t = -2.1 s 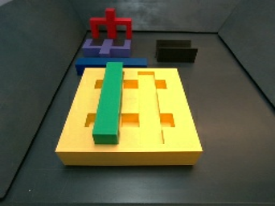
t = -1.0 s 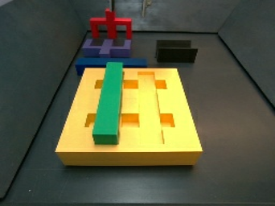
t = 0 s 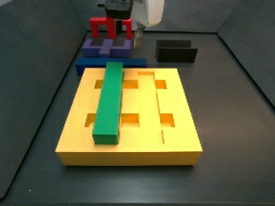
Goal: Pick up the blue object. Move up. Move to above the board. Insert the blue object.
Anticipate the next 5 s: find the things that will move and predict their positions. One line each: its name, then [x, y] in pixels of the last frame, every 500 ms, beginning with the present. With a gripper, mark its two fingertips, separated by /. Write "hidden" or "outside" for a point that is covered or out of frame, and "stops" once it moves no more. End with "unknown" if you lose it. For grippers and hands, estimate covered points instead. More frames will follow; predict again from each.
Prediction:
blue rectangular bar: [111, 66] [111, 66] [111, 66] [111, 66] [111, 66] [111, 66] [111, 66] [111, 66] [112, 66] [114, 66] [116, 59]
robot gripper: [119, 34]/[136, 47] [123, 37]/[133, 52] [126, 38]/[126, 53] [120, 48]/[114, 64] [117, 53]/[111, 71] [116, 56]/[113, 74] [110, 59]/[108, 74] [109, 62]/[107, 73] [109, 63]/[108, 72] [111, 63]/[110, 71] [113, 56]/[112, 64]

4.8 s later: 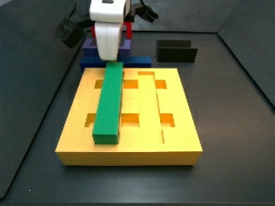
blue rectangular bar: [116, 65] [116, 51] [112, 8] hidden hidden hidden hidden hidden [128, 1] [138, 22] [148, 52]
robot gripper: [113, 61]/[112, 70] [114, 47]/[113, 55] [110, 3]/[109, 10] outside outside outside outside outside outside [125, 27]/[157, 27] [131, 48]/[161, 47]

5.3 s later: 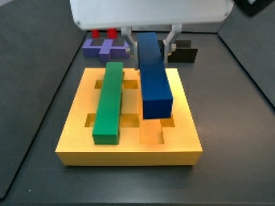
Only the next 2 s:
blue rectangular bar: [153, 72] [149, 89] [150, 99] [152, 100] [152, 100]
robot gripper: [137, 70]/[165, 68] [134, 88]/[159, 87] [136, 97]/[160, 96] [138, 98]/[162, 98] [138, 98]/[162, 98]

